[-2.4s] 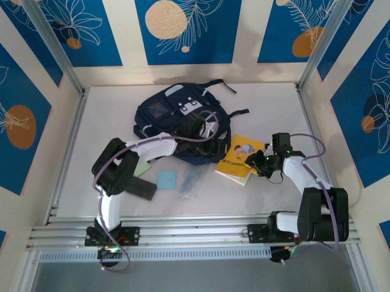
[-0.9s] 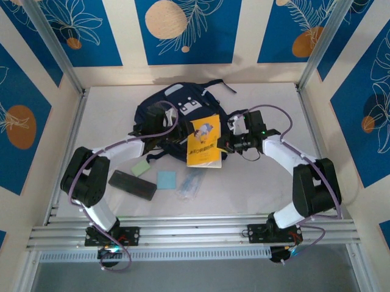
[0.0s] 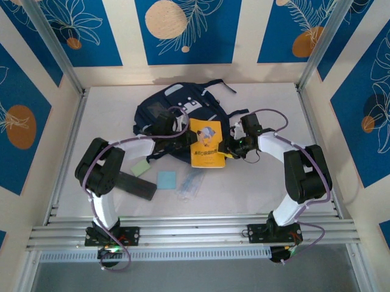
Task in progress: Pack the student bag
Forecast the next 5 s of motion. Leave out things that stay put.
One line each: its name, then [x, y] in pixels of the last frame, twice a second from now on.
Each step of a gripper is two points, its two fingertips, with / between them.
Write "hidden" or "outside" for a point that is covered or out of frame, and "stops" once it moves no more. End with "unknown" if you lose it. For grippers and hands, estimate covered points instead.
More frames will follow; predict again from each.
yellow book: [207, 144] [201, 127] [196, 116] [197, 116] [224, 107] [250, 112] [254, 119] [257, 123] [252, 127] [231, 125] [217, 122]
navy blue backpack: [185, 122] [185, 122] [185, 122] [185, 122] [185, 122] [185, 122] [185, 122] [186, 123] [190, 124] [194, 123] [197, 123]
robot's left gripper: [198, 140]/[199, 140] [194, 120]/[195, 119] [189, 114]/[190, 112] [185, 115]/[187, 113] [188, 127]/[198, 123] [200, 135]/[213, 139] [199, 138]/[205, 141] [204, 137]/[204, 137] [204, 118]/[204, 118] [208, 112]/[209, 112] [211, 108]/[211, 108]
robot's right gripper: [218, 151]/[223, 154] [216, 139]/[230, 150] [199, 131]/[207, 145] [204, 129]/[204, 131] [232, 120]/[232, 121] [264, 129]/[264, 130] [261, 133]/[262, 134] [263, 137]/[264, 137] [265, 142]/[266, 142] [227, 139]/[227, 139] [206, 128]/[207, 129]

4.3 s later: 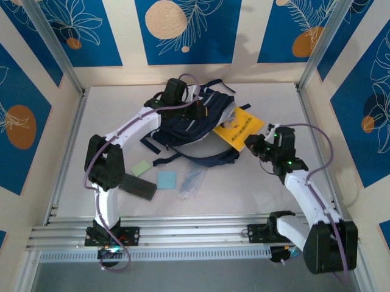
yellow book: [236, 127] [223, 123] [209, 120] hidden hidden hidden hidden hidden hidden hidden hidden
navy blue backpack: [193, 123] [196, 123] [198, 123] [197, 124] [197, 125] [198, 124] [200, 123] [204, 121] [203, 120] [204, 120] [209, 121]
robot's left gripper: [207, 113]/[207, 113] [210, 109]/[210, 109] [212, 108]/[212, 108] [207, 117]/[216, 114] [169, 143]/[178, 137] [164, 146]/[172, 139] [172, 139]/[173, 139] [179, 138]/[179, 137] stops
robot's right gripper: [245, 139]/[246, 140] [210, 129]/[210, 129] [216, 124]/[221, 131] [237, 127]/[252, 137] [222, 141]/[237, 148] [202, 150]/[216, 153] [183, 160]/[193, 159] [178, 151]/[189, 151] [184, 146]/[185, 146] [188, 148]/[188, 148] [205, 160]/[205, 160]

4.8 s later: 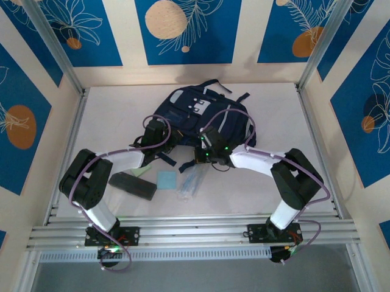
navy blue backpack: [206, 120] [214, 121] [222, 122] [217, 123] [218, 123] [215, 122] [218, 122] [221, 122] stops
robot's left gripper: [181, 135]/[181, 135] [183, 136]/[183, 136] [189, 123]/[193, 120] [180, 139]/[188, 132] [193, 137]/[193, 137] [187, 128]/[187, 128] [199, 132]/[199, 131] [206, 132]/[206, 132] [206, 135]/[206, 134] [206, 135]/[206, 135] [208, 132]/[208, 131]
robot's right gripper: [198, 155]/[198, 155] [218, 162]/[218, 162] [218, 158]/[218, 158] [195, 152]/[195, 152] [198, 158]/[198, 158] [235, 166]/[235, 166] [215, 154]/[219, 155] [206, 153]/[214, 157] [206, 148]/[214, 152] [212, 150]/[214, 150] [217, 149]/[218, 150]

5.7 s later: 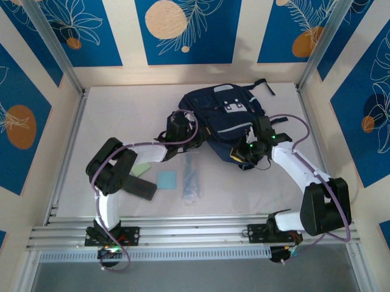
navy blue backpack: [223, 123] [223, 123] [223, 123] [223, 123] [223, 123] [223, 123] [224, 124] [224, 124] [224, 123] [221, 119] [216, 116]
robot's left gripper: [209, 132]/[209, 132] [205, 132]/[205, 132] [205, 132]/[205, 132] [205, 133]/[205, 132] [200, 130]/[200, 130] [190, 126]/[200, 120] [180, 143]/[191, 133] [189, 137]/[190, 136] [187, 134]/[188, 133] [187, 131]/[189, 130] [186, 130]/[187, 129]
robot's right gripper: [233, 156]/[234, 156] [231, 156]/[237, 160] [233, 154]/[241, 156] [230, 158]/[233, 158] [234, 160]/[235, 160] [219, 160]/[219, 160] [192, 144]/[192, 144] [206, 162]/[206, 162] [238, 160]/[238, 160] [248, 150]/[248, 150] [253, 139]/[253, 139]

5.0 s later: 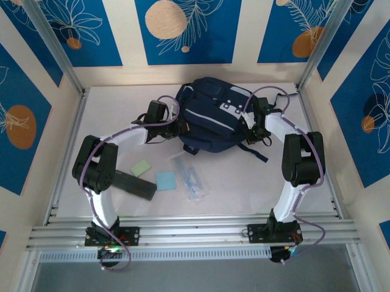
navy blue backpack: [216, 116] [215, 114] [214, 115] [213, 119] [211, 120] [211, 120] [210, 120] [214, 116] stops
robot's left gripper: [186, 130]/[187, 129] [186, 128]/[187, 127] [183, 130]/[185, 129] [181, 132]/[182, 131] [178, 131]/[180, 131] [177, 132]/[179, 131] [176, 131]/[178, 130] [178, 125]/[179, 124] [162, 118]/[175, 113] [181, 134]/[188, 130] [181, 133]/[186, 130]
robot's right gripper: [253, 139]/[253, 139] [255, 133]/[255, 133] [250, 137]/[250, 137] [246, 134]/[256, 135] [232, 126]/[243, 127] [229, 122]/[243, 124] [223, 126]/[237, 129] [212, 138]/[223, 142] [232, 122]/[246, 125] [226, 121]/[239, 125] [223, 125]/[235, 129]

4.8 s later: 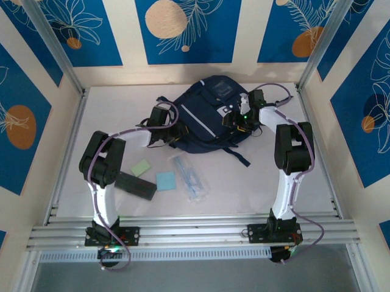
navy blue backpack: [213, 116] [213, 116] [213, 116] [211, 115] [206, 113] stops
robot's left gripper: [182, 136]/[187, 132] [180, 131]/[186, 128] [174, 131]/[183, 128] [201, 129]/[213, 130] [204, 140]/[214, 141] [201, 138]/[207, 139] [204, 141]/[204, 141] [196, 142]/[196, 142] [193, 139]/[193, 139] [186, 137]/[186, 137] [184, 141]/[186, 141]
robot's right gripper: [224, 124]/[236, 128] [206, 130]/[215, 135] [241, 122]/[253, 130] [247, 131]/[250, 135] [233, 139]/[234, 140] [233, 140]/[233, 140] [233, 140]/[233, 140] [237, 139]/[237, 139] [244, 135]/[244, 136] [239, 127]/[244, 133] [223, 134]/[228, 139]

